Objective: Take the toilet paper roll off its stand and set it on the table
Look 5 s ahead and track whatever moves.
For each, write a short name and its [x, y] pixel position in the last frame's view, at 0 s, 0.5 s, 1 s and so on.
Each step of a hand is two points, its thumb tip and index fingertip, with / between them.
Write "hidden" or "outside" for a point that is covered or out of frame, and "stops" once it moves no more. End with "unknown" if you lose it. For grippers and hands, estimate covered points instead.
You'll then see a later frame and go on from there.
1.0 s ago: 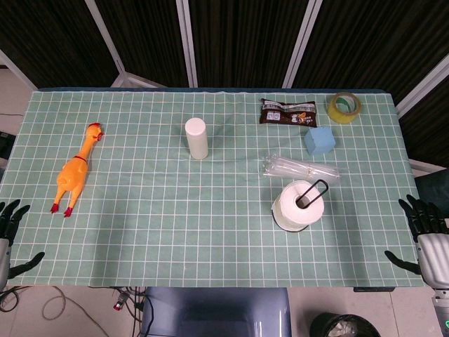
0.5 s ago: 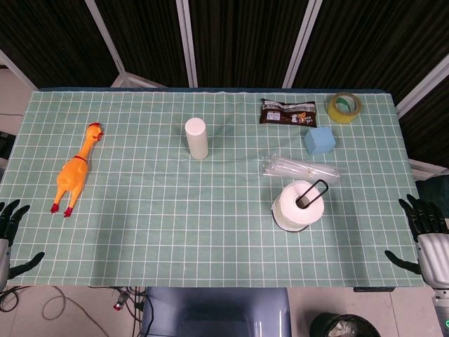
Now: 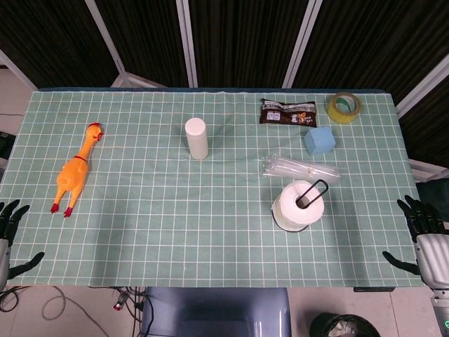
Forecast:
white toilet paper roll: [298, 206] [298, 206] [298, 206] [298, 206] [298, 206] [297, 206] [292, 205] [292, 204] [294, 199] [319, 161] [354, 136]
black wire roll stand: [298, 207] [298, 207] [298, 207] [298, 207] [298, 207] [298, 206] [293, 204] [292, 204] [288, 203] [288, 195] [291, 192]
right robot hand: [383, 253]/[398, 200] [358, 257]/[380, 205] [323, 247]/[346, 204] [307, 237]/[333, 199] [301, 228]/[330, 192] [292, 224]/[320, 187] [283, 223]/[311, 185] [283, 220]/[313, 188] [286, 216]/[315, 180] [310, 185]/[343, 139] [343, 163]/[381, 113]

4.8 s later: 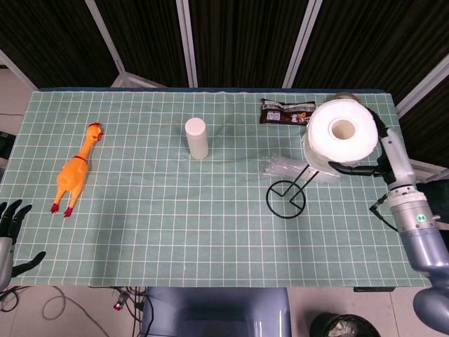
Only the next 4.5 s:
white toilet paper roll: [340, 136] [375, 136] [363, 195] [336, 231] [302, 233] [295, 233] [290, 235] [297, 237] stops
right robot hand: [330, 163]/[366, 108] [362, 164]/[403, 121] [356, 221]/[383, 172] [333, 256]/[349, 205] [300, 256]/[313, 207] [293, 254]/[308, 208] [288, 256]/[297, 208] [308, 254]/[318, 203] [366, 239]/[385, 180] [363, 257]/[358, 209]

